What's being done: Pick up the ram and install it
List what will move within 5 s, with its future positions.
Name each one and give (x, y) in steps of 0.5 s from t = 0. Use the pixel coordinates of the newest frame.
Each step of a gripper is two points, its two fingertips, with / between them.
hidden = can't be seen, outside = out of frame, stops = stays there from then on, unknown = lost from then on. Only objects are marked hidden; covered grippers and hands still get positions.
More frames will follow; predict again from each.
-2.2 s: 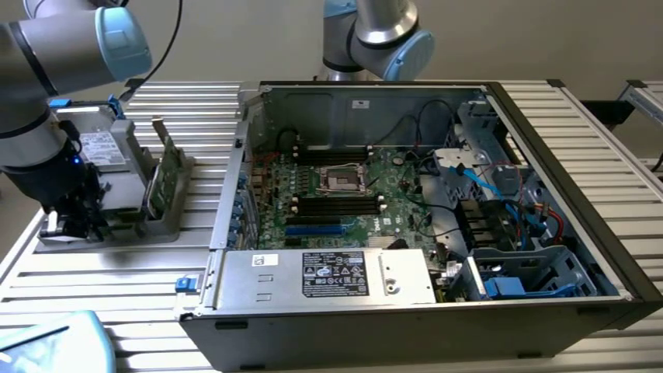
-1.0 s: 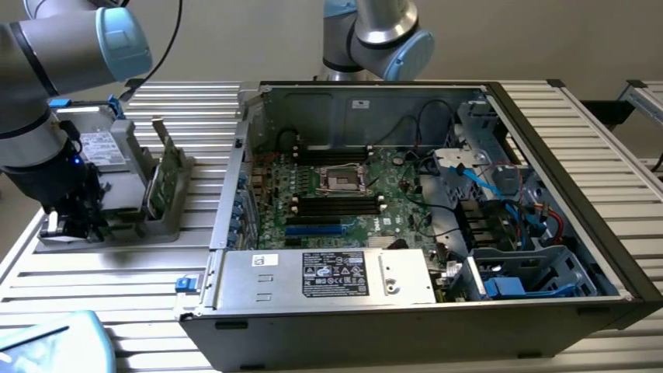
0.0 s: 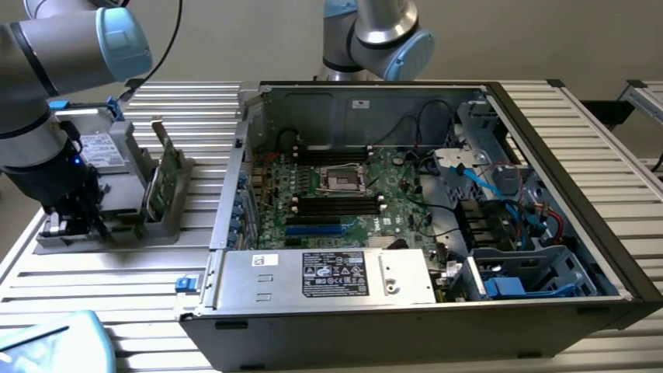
green RAM stick: (90, 237) (90, 237) (90, 237) (90, 236) (89, 234) (87, 231) (82, 223) (74, 214) (68, 204) (72, 193) (75, 182)
gripper: (97, 233)/(96, 235) (97, 233)/(96, 235) (97, 233)/(97, 235) (99, 232)/(98, 234) (98, 230)/(98, 232) (96, 227)/(95, 229) (91, 222)/(90, 223) (84, 213)/(83, 214) (78, 203)/(77, 204) (81, 192)/(80, 194) (88, 181)/(87, 183)

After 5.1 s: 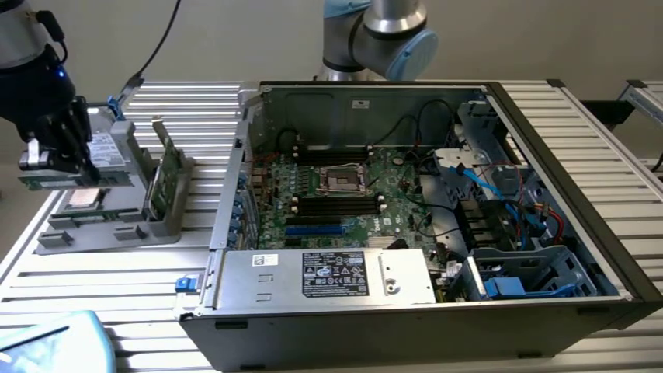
green RAM stick: (76, 180) (83, 170) (91, 161) (99, 155) (107, 149) (114, 143) (125, 139) (140, 137) (155, 135) (169, 132) (185, 129)
gripper: (89, 179)/(89, 181) (97, 169)/(96, 170) (105, 159)/(104, 161) (114, 151)/(113, 153) (123, 144)/(122, 146) (131, 140)/(130, 142) (142, 137)/(141, 139) (156, 135)/(156, 137) (171, 133)/(171, 135) (186, 130)/(186, 132) (201, 127)/(201, 129)

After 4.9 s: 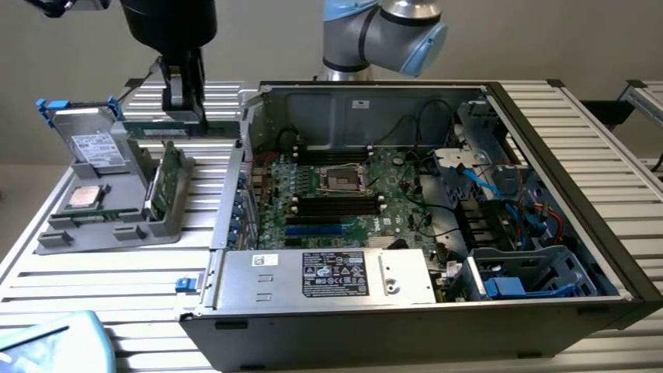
green RAM stick: (181, 130) (198, 126) (215, 123) (233, 118) (251, 114) (269, 110) (291, 110) (311, 114) (326, 120) (332, 124) (336, 126)
gripper: (198, 128)/(198, 130) (215, 124)/(215, 126) (232, 120)/(232, 122) (250, 116)/(250, 118) (268, 110)/(268, 112) (287, 107)/(288, 109) (306, 108)/(307, 110) (325, 113)/(325, 115) (341, 117)/(341, 119) (346, 121)/(346, 123) (350, 125)/(351, 127)

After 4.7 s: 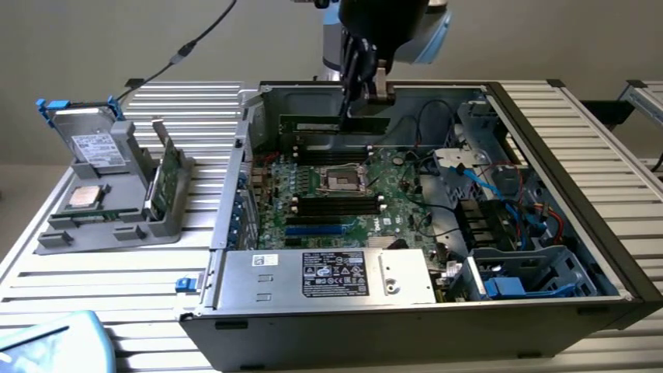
green RAM stick: (335, 125) (337, 126) (340, 127) (342, 128) (343, 131) (343, 133) (344, 136) (345, 138) (345, 141) (345, 144) (346, 147)
gripper: (348, 123)/(348, 125) (351, 126)/(351, 127) (352, 126)/(352, 128) (355, 126)/(355, 128) (357, 127)/(358, 129) (357, 130)/(358, 132) (357, 133)/(358, 135) (357, 137)/(357, 138) (357, 140)/(357, 142) (357, 143)/(357, 145) (358, 146)/(358, 147)

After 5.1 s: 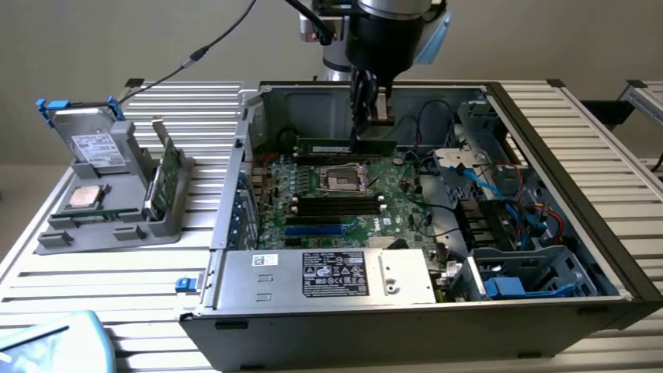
green RAM stick: (346, 147) (346, 148) (346, 149) (346, 150) (345, 152) (345, 156) (344, 160) (343, 165) (343, 170) (343, 175) (342, 179)
gripper: (358, 146)/(358, 148) (359, 148)/(359, 150) (358, 149)/(359, 151) (357, 149)/(357, 151) (356, 151)/(356, 152) (355, 155)/(356, 157) (354, 160)/(355, 162) (354, 165)/(354, 166) (353, 169)/(353, 171) (352, 174)/(353, 175) (352, 178)/(352, 180)

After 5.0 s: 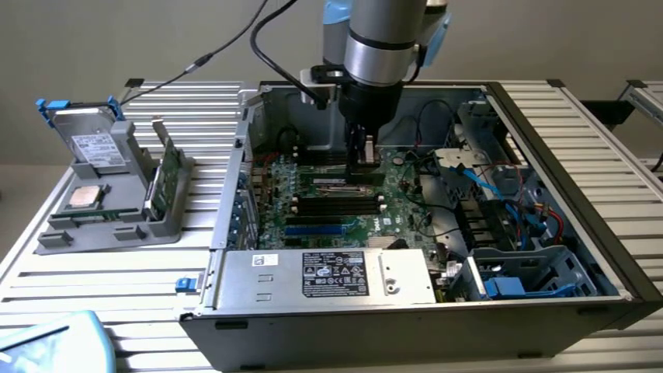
green RAM stick: (342, 179) (341, 183) (341, 183) (341, 183) (341, 183) (341, 186) (341, 190) (340, 192) stops
gripper: (352, 178)/(352, 180) (351, 182)/(351, 184) (351, 183)/(351, 184) (351, 183)/(351, 184) (351, 183)/(351, 184) (351, 185)/(351, 186) (350, 189)/(351, 190) (350, 190)/(350, 192) stops

